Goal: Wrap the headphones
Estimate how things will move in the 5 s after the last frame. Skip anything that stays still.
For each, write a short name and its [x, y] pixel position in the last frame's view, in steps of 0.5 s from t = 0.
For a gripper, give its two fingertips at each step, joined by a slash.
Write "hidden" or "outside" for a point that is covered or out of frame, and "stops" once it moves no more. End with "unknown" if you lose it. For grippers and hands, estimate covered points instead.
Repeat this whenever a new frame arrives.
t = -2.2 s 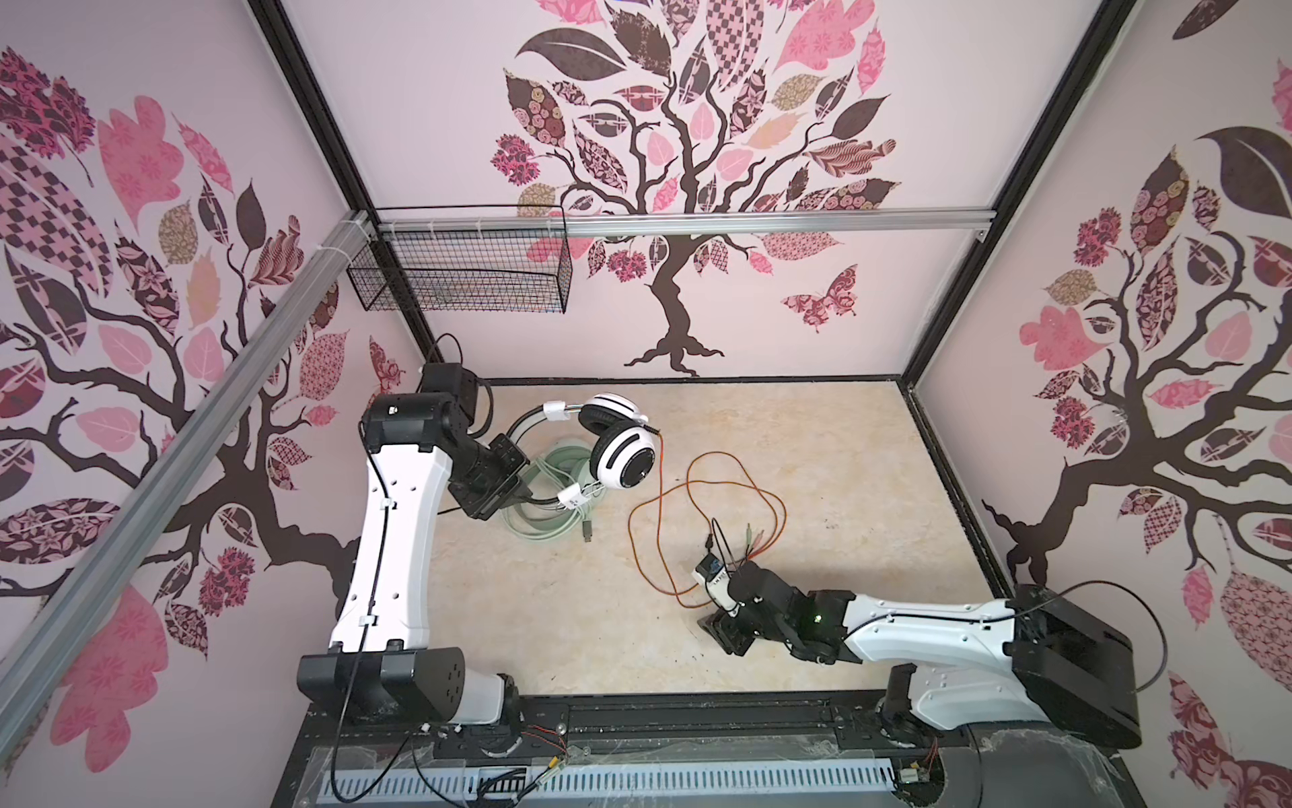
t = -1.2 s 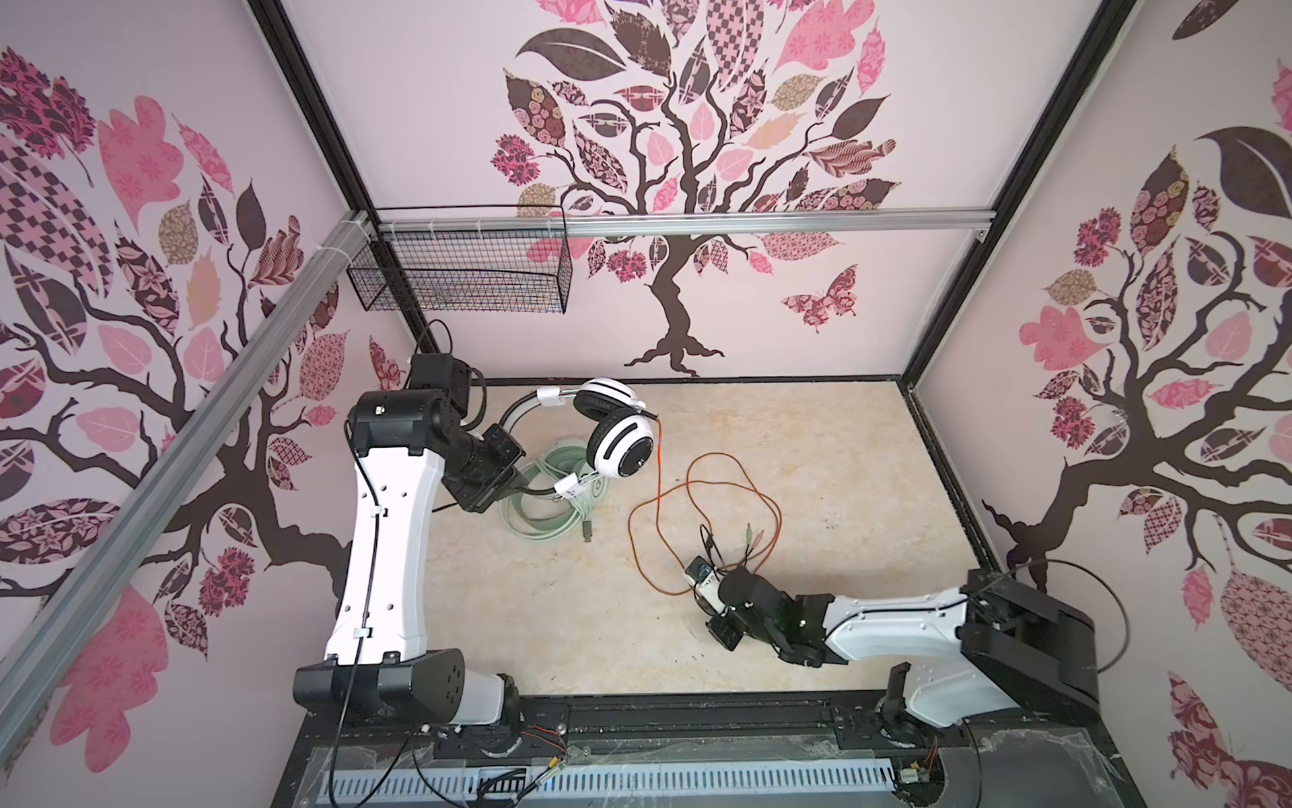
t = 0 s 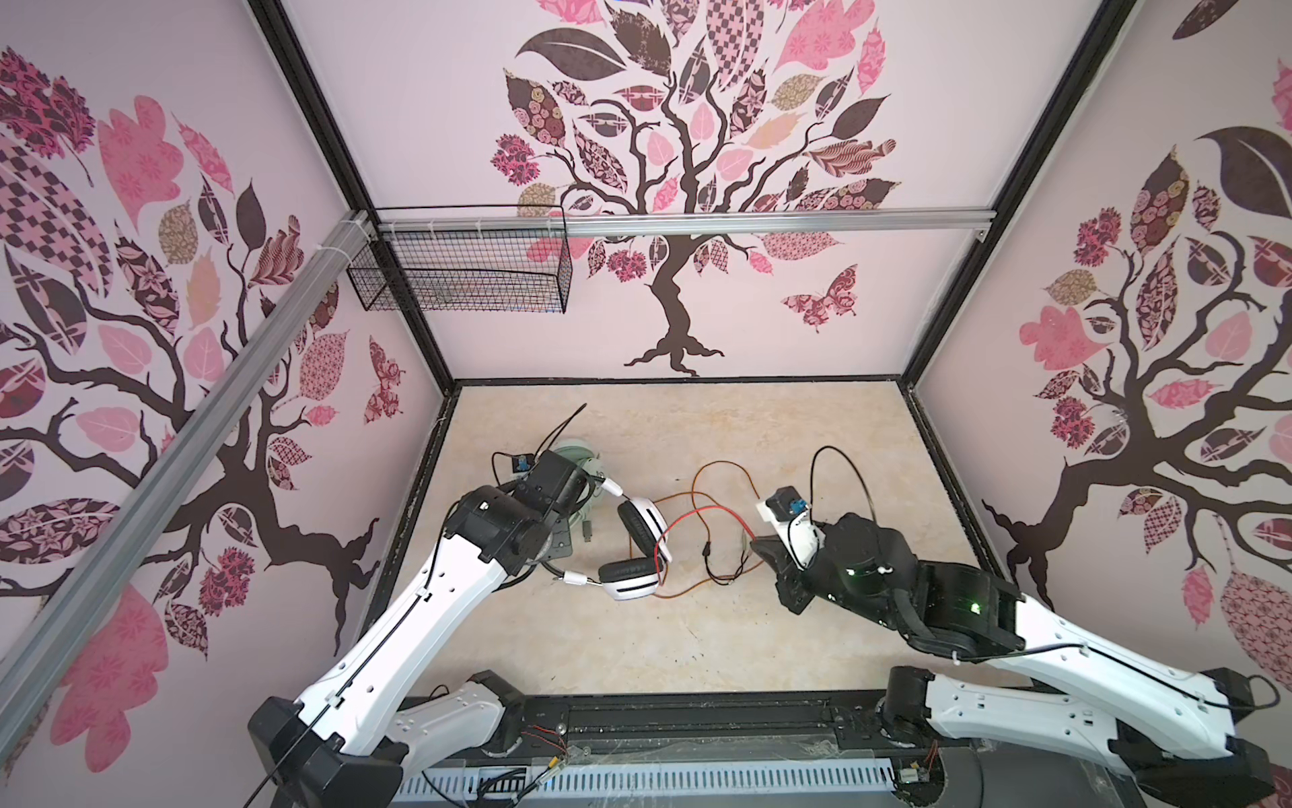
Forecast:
white and black headphones: [614, 539] [634, 558] [668, 579] [681, 590] [690, 594] [673, 594] [670, 593] [676, 593] [677, 567] [676, 523] [674, 479]
robot's left gripper: [536, 538]/[537, 538] [561, 547]/[562, 546] [598, 562]/[599, 562] [611, 570]/[612, 570] [616, 573]/[617, 573] [599, 569]/[600, 569] [596, 560]/[597, 560] [606, 566]/[607, 566] [603, 563]/[604, 563] [605, 530]/[606, 530] [591, 476]/[591, 476]
robot's right gripper: [752, 544]/[753, 543] [740, 517]/[741, 515] [724, 496]/[725, 495] [726, 458]/[727, 457] [754, 394]/[756, 393] [755, 412]/[757, 411] [758, 451]/[760, 450] [716, 487]/[717, 486] [736, 506]/[738, 505] [707, 548]/[719, 538] [740, 523]/[771, 503]

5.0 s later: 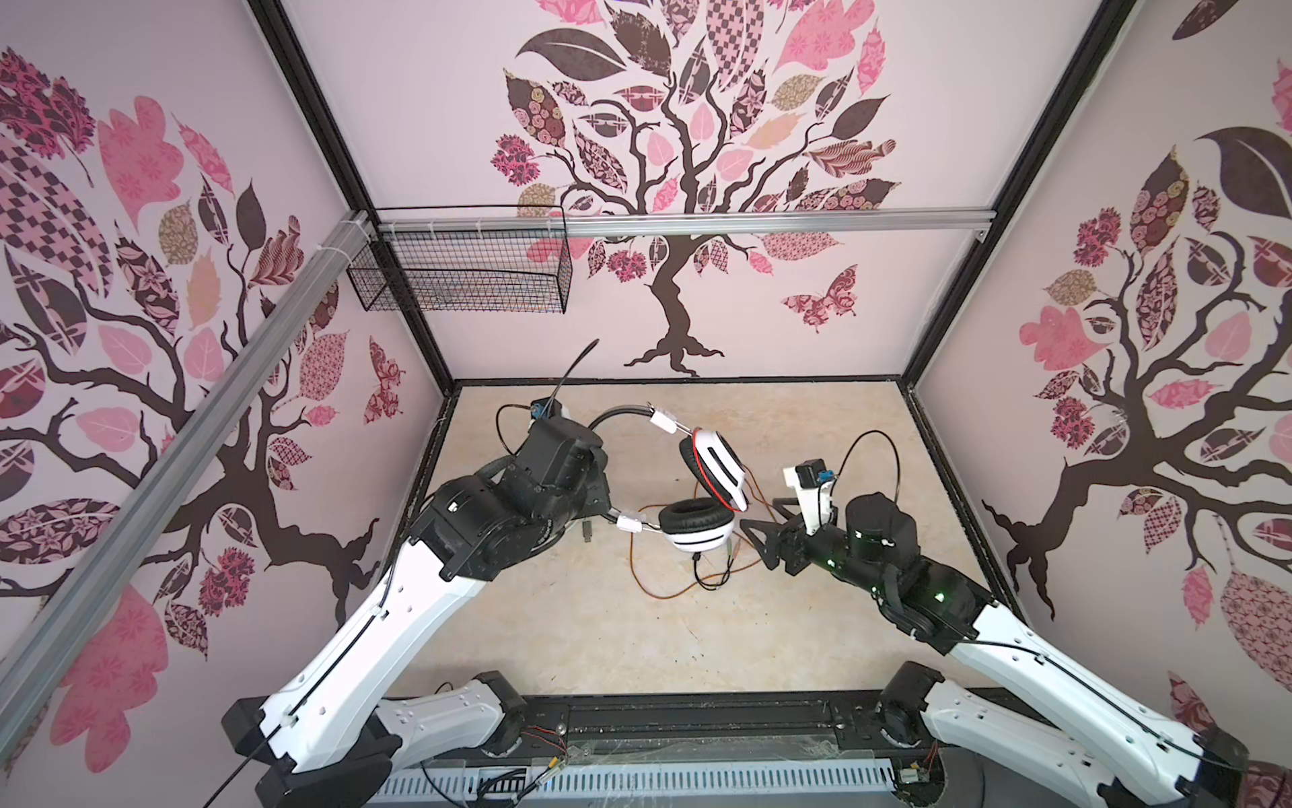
white and black headphones: [674, 479] [664, 432] [646, 420] [648, 413] [649, 407] [644, 399] [634, 382] [625, 373] [613, 383] [603, 404] [621, 475]
red headphone cable: [701, 535] [705, 525] [702, 521] [734, 474] [765, 427] [755, 453] [728, 475] [713, 498] [701, 526] [697, 539] [695, 564]
robot's left gripper: [591, 476]/[591, 476] [572, 436]/[573, 436] [560, 431]/[560, 430] [562, 421]/[563, 421] [561, 413]/[562, 412] [557, 414]/[558, 413] [554, 408]/[555, 407] [555, 404]/[556, 404] [541, 413]/[541, 413] [531, 425]/[531, 425] [539, 477]/[540, 476]
robot's right gripper: [740, 523]/[771, 503] [772, 535]/[804, 539] [762, 535]/[782, 544] [772, 526]/[774, 527] [866, 357]/[868, 357] [816, 375]/[817, 375] [756, 525]/[758, 524] [704, 573]/[705, 572] [683, 603]/[684, 601] [677, 592]/[678, 590] [699, 532]/[701, 530]

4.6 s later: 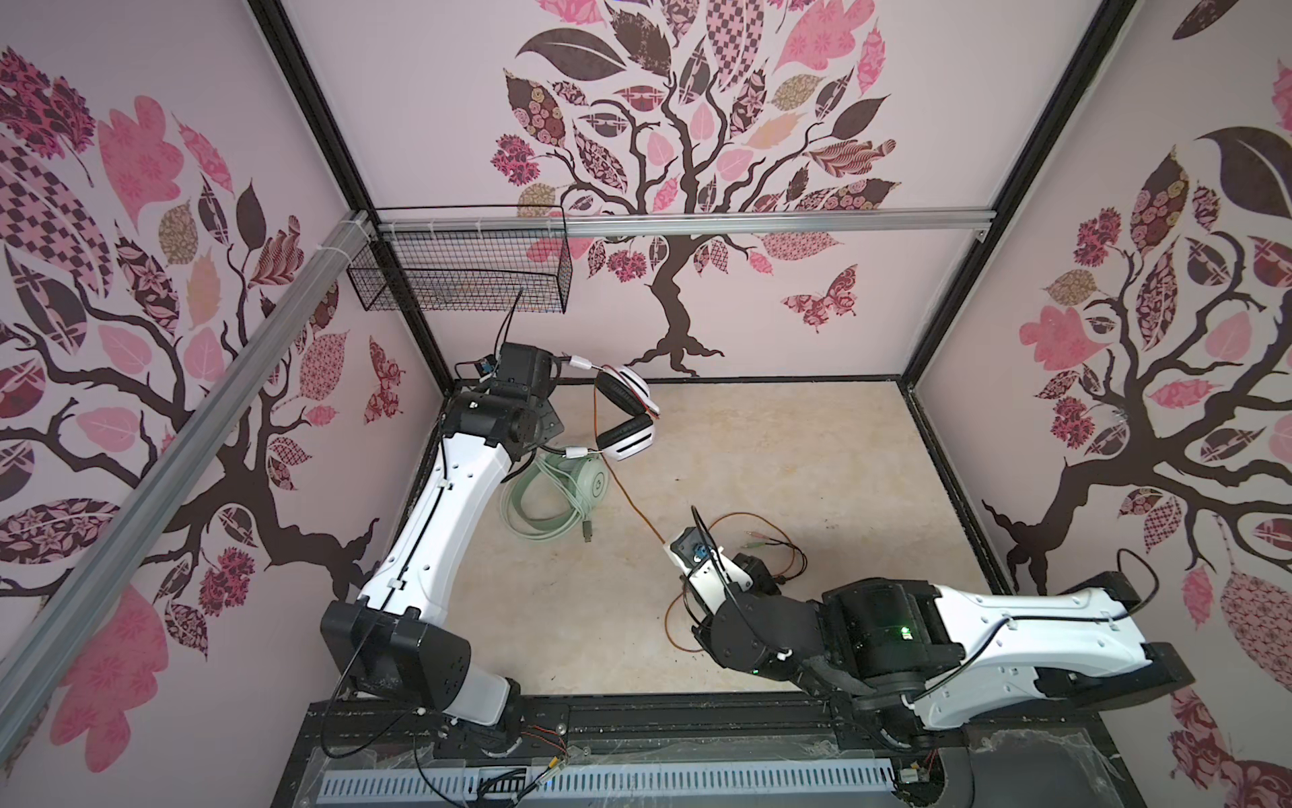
white and black headphones: [602, 408] [626, 492] [642, 545] [652, 578] [662, 562] [645, 488] [650, 438] [648, 436] [624, 416] [616, 404] [608, 396]
red headphone cable: [697, 541] [695, 570] [703, 574] [717, 562] [713, 570] [706, 566] [705, 555] [702, 553] [690, 541] [672, 526] [658, 513]
robot's left gripper: [528, 429]/[529, 428] [542, 491]/[543, 491] [580, 541]/[581, 541] [578, 549]/[579, 549] [580, 538]/[581, 538] [562, 490]/[563, 490] [568, 443]/[569, 443] [567, 437]/[568, 437] [540, 429]/[541, 429] [527, 428]/[528, 428] [542, 429]/[542, 428]
robot's right gripper: [682, 579]/[684, 577] [701, 522]/[703, 520] [729, 458]/[731, 457] [739, 454]/[740, 453] [717, 491]/[718, 490] [698, 523]/[721, 509] [707, 574]/[726, 560] [672, 574]/[685, 565] [677, 595]/[678, 595] [657, 633]/[659, 632] [630, 648]/[631, 647]

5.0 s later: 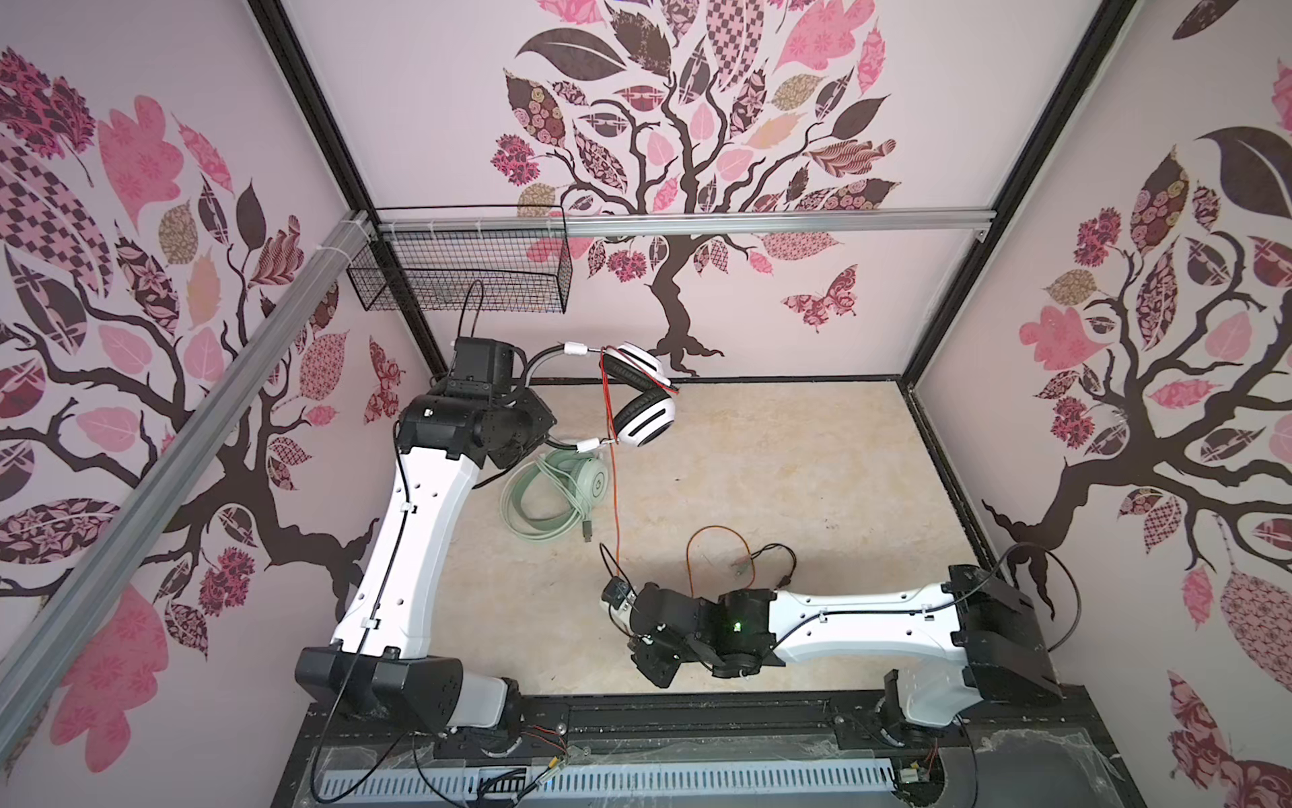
white and black headphones: [608, 396] [591, 424] [587, 487] [616, 539] [644, 572] [661, 581] [668, 594] [658, 541] [665, 498] [658, 466] [645, 446]
red headphone cable: [658, 513] [658, 541] [670, 558] [666, 553] [694, 574] [725, 572] [737, 588] [731, 576] [721, 554] [714, 537] [708, 519]
robot's left gripper: [542, 429]/[542, 428] [519, 450]/[520, 450] [516, 506]/[516, 506] [545, 536]/[545, 536] [569, 554]/[570, 554] [587, 560]/[588, 560] [593, 564]/[594, 564] [582, 526]/[583, 525] [589, 482]/[590, 482] [583, 458]/[584, 458] [564, 448]/[564, 448]
robot's right gripper: [630, 648]/[631, 647] [634, 670]/[635, 668] [658, 629]/[660, 627] [703, 577]/[705, 574] [728, 525]/[729, 523] [745, 482]/[746, 481] [710, 513]/[711, 512] [690, 522]/[691, 521] [684, 540]/[694, 531] [702, 571]/[713, 561] [725, 591]/[730, 587]

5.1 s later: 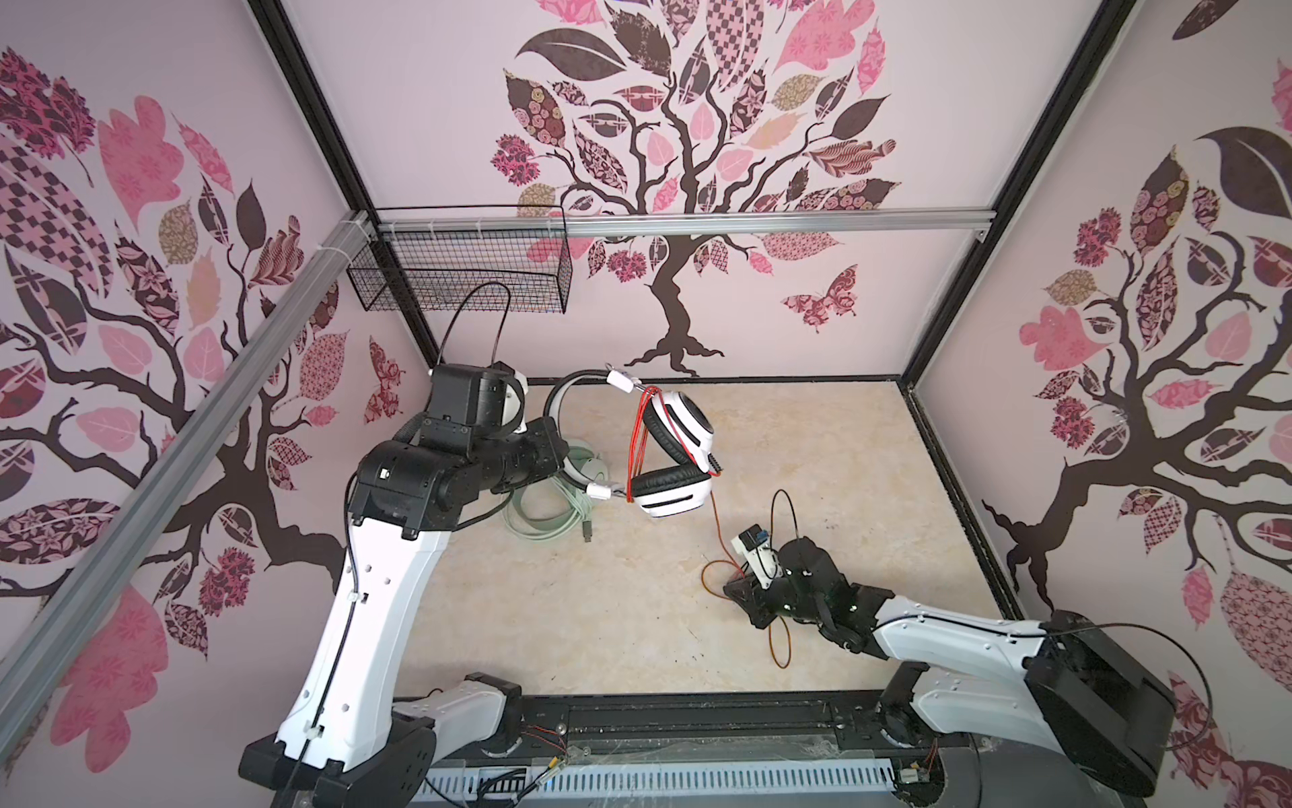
white and black headphones: [642, 442] [637, 436] [636, 433] [636, 431] [640, 422] [629, 401] [618, 409] [607, 461] [618, 513] [641, 530] [660, 538]
red headphone cable: [707, 515] [702, 507] [701, 505] [700, 504] [698, 497] [671, 486] [652, 491] [645, 521] [662, 529] [676, 529] [685, 528]
robot's left gripper: [564, 448]/[564, 448] [560, 444]/[561, 443] [560, 442]/[561, 441] [560, 438]/[561, 438] [565, 432]/[566, 431] [569, 408]/[569, 408] [535, 430]/[536, 430] [521, 472]/[521, 471] [547, 508]/[548, 508] [567, 524]/[567, 524] [589, 535]/[590, 535]
robot's right gripper: [724, 590]/[728, 587] [728, 580]/[730, 578] [727, 582]/[731, 579] [726, 585]/[731, 580] [728, 586]/[729, 586] [679, 589]/[680, 588] [655, 637]/[656, 636] [672, 605]/[673, 603] [718, 498]/[719, 496] [721, 449]/[723, 447] [700, 464]/[701, 463]

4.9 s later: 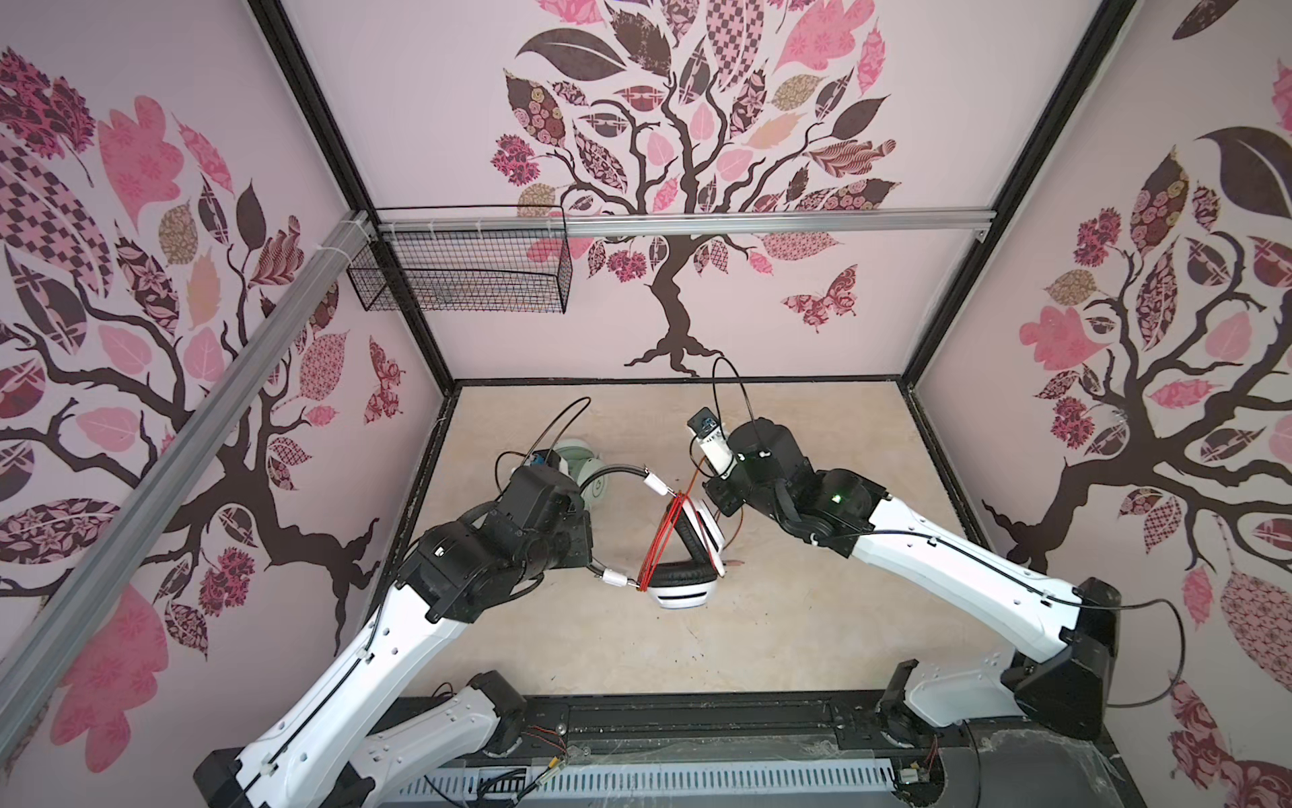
white and black headphones: [658, 541] [669, 524] [680, 507] [689, 475] [694, 460] [693, 457] [691, 455] [686, 444] [670, 424] [640, 404] [619, 427]
red headphone cable: [684, 529] [689, 521] [694, 513] [702, 490] [706, 478] [707, 474] [705, 471] [701, 461] [687, 445] [658, 438] [629, 459]
robot's left gripper: [583, 531]/[584, 531] [587, 536]/[588, 536] [590, 470]/[591, 470] [594, 443]/[595, 443] [599, 429]/[600, 429] [599, 426]/[599, 426] [596, 423]/[597, 423] [585, 416]/[585, 416] [594, 404]/[594, 404] [573, 422]/[574, 422] [550, 445]/[551, 445]
robot's right gripper: [708, 458]/[709, 457] [688, 478]/[689, 477] [681, 502]/[683, 500] [678, 505]/[680, 503] [676, 524]/[681, 520] [676, 536]/[684, 529] [682, 549]/[689, 543] [694, 559]/[694, 559] [688, 580]/[689, 578] [682, 639]/[683, 637] [672, 638]/[673, 636]

